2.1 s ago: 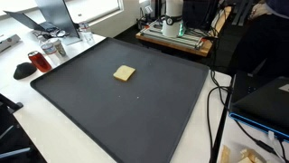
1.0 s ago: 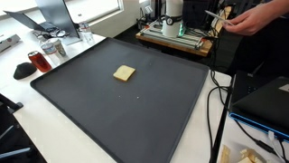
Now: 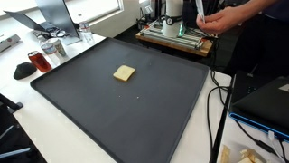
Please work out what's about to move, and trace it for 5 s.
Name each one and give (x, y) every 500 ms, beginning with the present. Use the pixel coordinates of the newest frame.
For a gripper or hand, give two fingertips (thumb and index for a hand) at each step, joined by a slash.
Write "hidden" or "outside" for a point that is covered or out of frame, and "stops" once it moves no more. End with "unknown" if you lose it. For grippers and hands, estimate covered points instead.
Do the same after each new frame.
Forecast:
white plastic scraper with markers: (200, 8) (199, 7) (198, 7) hidden hidden hidden (135, 1) (128, 6) (119, 15) (107, 31) (105, 40)
human hand: (203, 19)/(198, 15) (211, 31)/(207, 30) (220, 43)/(215, 45) outside outside outside outside outside outside outside outside
gripper: (190, 2)/outside (196, 0)/(198, 0) outside outside outside outside outside (145, 1)/(146, 1) (127, 11)/(128, 11) (115, 29)/(115, 29) (113, 36)/(113, 36)

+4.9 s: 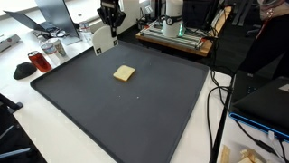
white plastic scraper with markers: (105, 40) (104, 40) (104, 40) (104, 40) (104, 40) (104, 40) (100, 42) (102, 48) (110, 58) (117, 68) (117, 73)
gripper: (113, 36)/(114, 36) (113, 36)/(113, 36) (113, 36)/(113, 36) (113, 36)/(113, 36) (113, 36)/(113, 36) (113, 36)/(113, 36) (109, 36)/(109, 36) (110, 49)/(111, 49) (121, 59)/(121, 59) (128, 66)/(128, 66) (126, 71)/(126, 72)

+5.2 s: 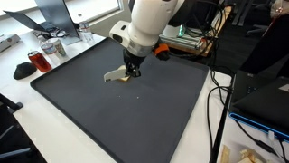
white plastic scraper with markers: (116, 75) (118, 77) (125, 75) (130, 66) (131, 58) (130, 56) (128, 55) (126, 51) (119, 43) (106, 34) (100, 38)
gripper: (127, 72)/(127, 73) (127, 75)/(128, 76) (134, 72)/(135, 73) (137, 65)/(138, 66) (138, 58)/(139, 58) (135, 53)/(136, 53) (135, 54)/(136, 54) (133, 51)/(133, 51) (126, 42)/(127, 42) (114, 33)/(115, 33) (108, 36)/(108, 36)

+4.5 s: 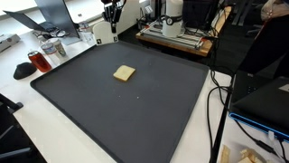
white plastic scraper with markers: (105, 34) (100, 39) (105, 45) (110, 51) (117, 56) (129, 59) (127, 61) (125, 63) (124, 64) (125, 66) (125, 69)
gripper: (114, 33)/(114, 33) (108, 36)/(109, 36) (114, 47)/(114, 48) (120, 53)/(120, 53) (125, 51)/(125, 52) (135, 54)/(136, 55) (136, 57)/(136, 57) (129, 57)/(130, 57) (130, 59)/(131, 59) (130, 61)/(131, 62) (130, 63)/(130, 63)

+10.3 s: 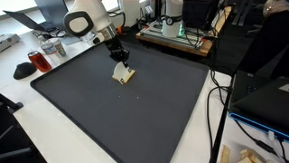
white plastic scraper with markers: (122, 72) (122, 72) (125, 70) (127, 67) (124, 57) (126, 54) (126, 54) (125, 52) (125, 52) (123, 56) (123, 55)
gripper: (126, 67)/(127, 67) (127, 66)/(128, 66) (130, 66)/(130, 66) (131, 61)/(132, 61) (129, 53)/(130, 53) (136, 51)/(137, 51) (134, 51)/(135, 51) (132, 47)/(132, 47) (134, 49)/(134, 50) (132, 56)/(132, 56) (132, 54)/(132, 55)

